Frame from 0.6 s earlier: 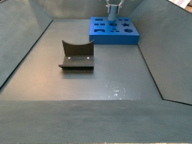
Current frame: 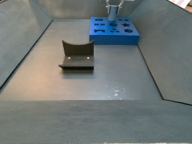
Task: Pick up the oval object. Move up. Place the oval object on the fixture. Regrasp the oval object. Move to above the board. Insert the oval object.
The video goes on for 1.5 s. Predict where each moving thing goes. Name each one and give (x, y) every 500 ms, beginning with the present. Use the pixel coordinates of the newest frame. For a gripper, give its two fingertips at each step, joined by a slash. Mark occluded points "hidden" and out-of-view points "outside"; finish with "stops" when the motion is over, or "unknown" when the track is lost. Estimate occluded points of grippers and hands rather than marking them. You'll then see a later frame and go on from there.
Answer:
blue oval peg: (113, 14) (110, 13) (106, 16) (107, 18)
blue board with shaped holes: (114, 29) (112, 29) (109, 29) (108, 30)
gripper: (109, 13)/(116, 13) (107, 13)/(113, 13) (103, 15)/(110, 16) (103, 17)/(110, 18)

